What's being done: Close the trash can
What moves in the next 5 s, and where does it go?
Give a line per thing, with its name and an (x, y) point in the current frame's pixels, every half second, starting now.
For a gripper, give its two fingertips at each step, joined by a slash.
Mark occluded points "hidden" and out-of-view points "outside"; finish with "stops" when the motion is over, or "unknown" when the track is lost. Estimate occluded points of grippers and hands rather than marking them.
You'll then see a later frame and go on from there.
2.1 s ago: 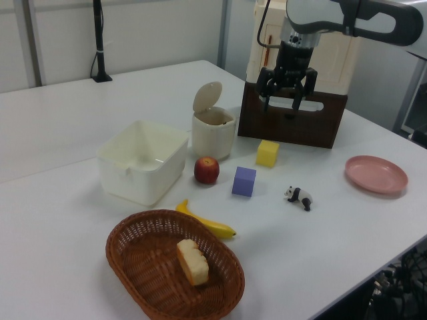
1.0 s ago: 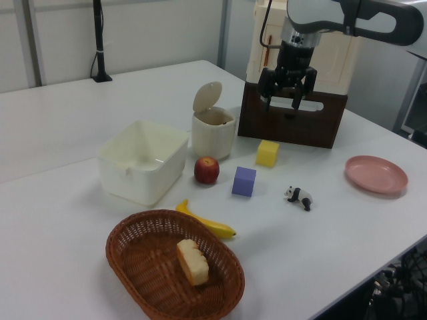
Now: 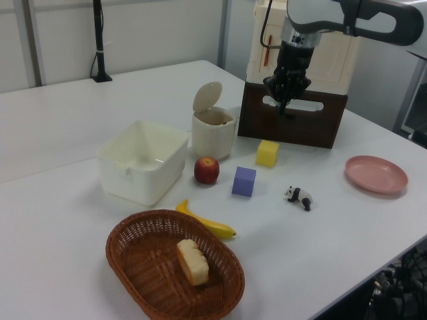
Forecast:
small cream trash can with hinged lid: (213, 123) (213, 123) (213, 123) (213, 123) (213, 123) (213, 123) (213, 123) (213, 124) (213, 126) (213, 129) (213, 134)
gripper: (279, 114)/(278, 114) (259, 93)/(258, 93) (239, 75)/(238, 75) (229, 64)/(228, 64) (215, 64)/(214, 64) (209, 69)/(208, 69) (209, 76)/(208, 76) (209, 83)/(208, 83) (212, 86)/(211, 86) (214, 98)/(213, 98) (216, 110)/(215, 110)

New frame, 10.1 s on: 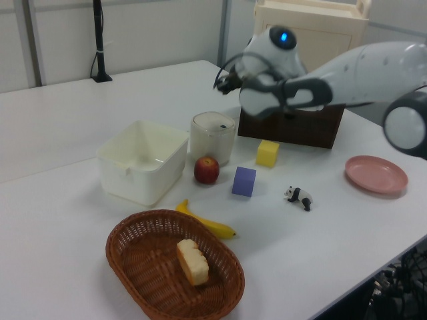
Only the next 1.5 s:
gripper: (223, 93)/(223, 93) (264, 102)/(264, 102) (303, 109)/(284, 114) (304, 97)/(275, 104)

